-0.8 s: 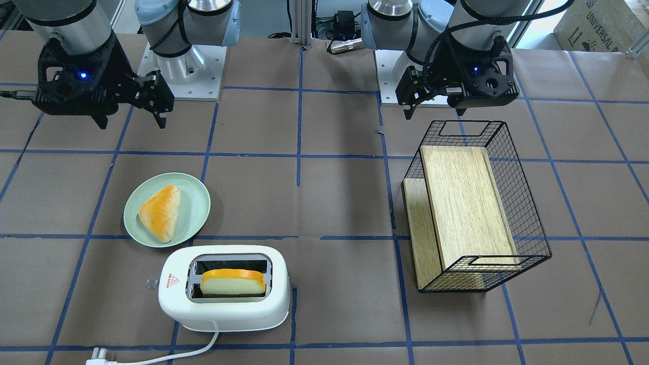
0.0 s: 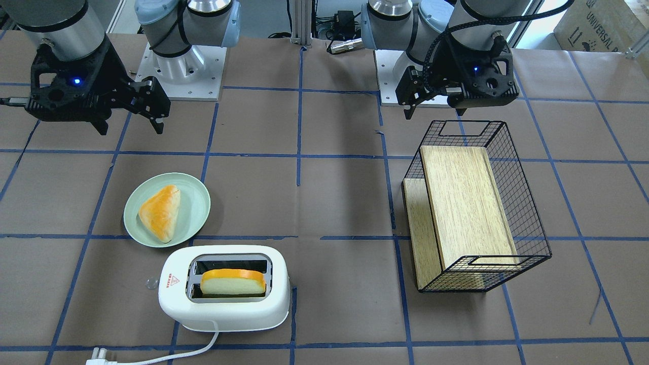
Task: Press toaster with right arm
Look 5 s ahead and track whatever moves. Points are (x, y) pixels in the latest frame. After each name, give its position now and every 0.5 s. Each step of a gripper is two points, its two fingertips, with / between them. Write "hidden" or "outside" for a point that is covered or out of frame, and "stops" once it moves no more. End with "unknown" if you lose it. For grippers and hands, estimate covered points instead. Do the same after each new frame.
robot's right gripper: (160, 132)/(108, 133) (128, 163)/(94, 170) (118, 215)/(117, 215) (133, 258)/(133, 258) (145, 274)/(145, 274) (150, 280)/(150, 280) (153, 282)/(153, 282) (157, 283)/(157, 284) (159, 286)/(159, 286) (161, 292)/(160, 292) (157, 293)/(157, 293)

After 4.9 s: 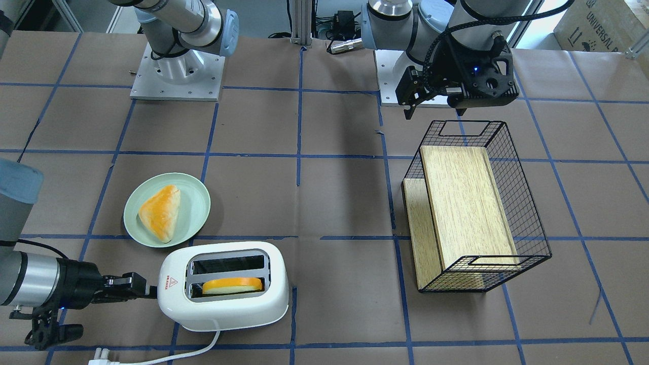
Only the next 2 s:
robot's right gripper: (159, 293)/(159, 293) (143, 286)/(116, 295) (126, 250)/(65, 269) (149, 142)/(89, 154) (162, 118)/(106, 127)

